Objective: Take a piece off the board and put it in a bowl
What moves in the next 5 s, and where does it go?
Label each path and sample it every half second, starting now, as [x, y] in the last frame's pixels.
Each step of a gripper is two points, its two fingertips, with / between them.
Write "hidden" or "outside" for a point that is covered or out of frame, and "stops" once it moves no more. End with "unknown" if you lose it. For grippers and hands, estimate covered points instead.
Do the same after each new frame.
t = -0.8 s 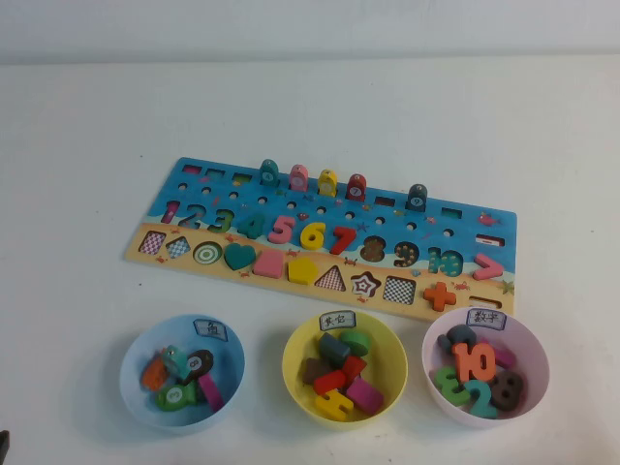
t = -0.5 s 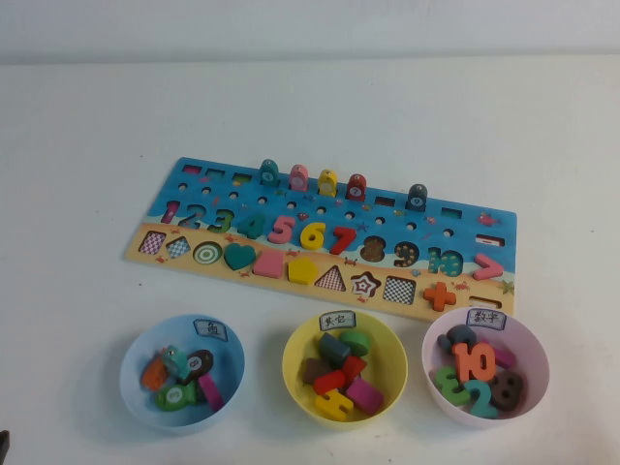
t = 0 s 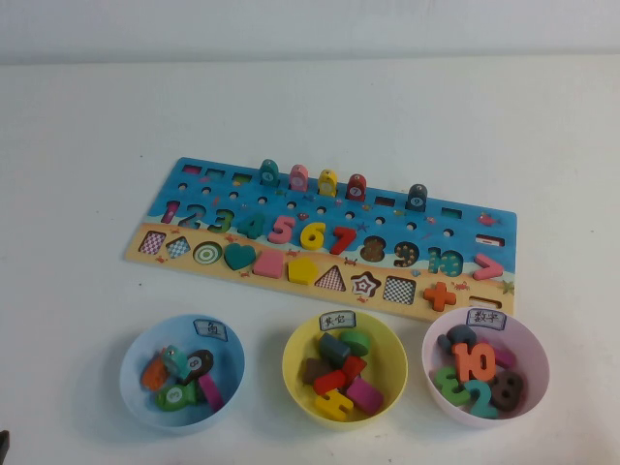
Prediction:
robot's left gripper: outside outside outside outside [105, 106]/[105, 106] [223, 184]/[224, 184] [212, 201]/[248, 221] [220, 220]/[254, 236] [227, 210]/[259, 223] [232, 221]/[256, 230] [235, 224]/[253, 231]

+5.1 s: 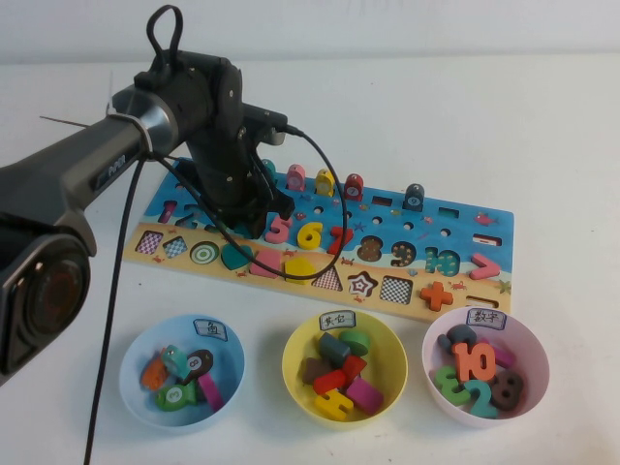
teal number 4 piece: [247, 226] [241, 220] [234, 184] [243, 154] hidden hidden hidden hidden hidden [454, 384] [454, 384]
blue and tan puzzle board: [328, 239] [322, 242] [315, 243] stops
robot's left gripper: [235, 225]/[253, 231] [227, 228]/[244, 235] [223, 178]/[241, 185] [233, 141]/[252, 150] [246, 269]/[265, 285] [396, 338]/[412, 361] [441, 331]/[465, 371] [426, 187]/[434, 197] [286, 249]/[286, 250] [152, 345]/[153, 345] [86, 336]/[86, 336]

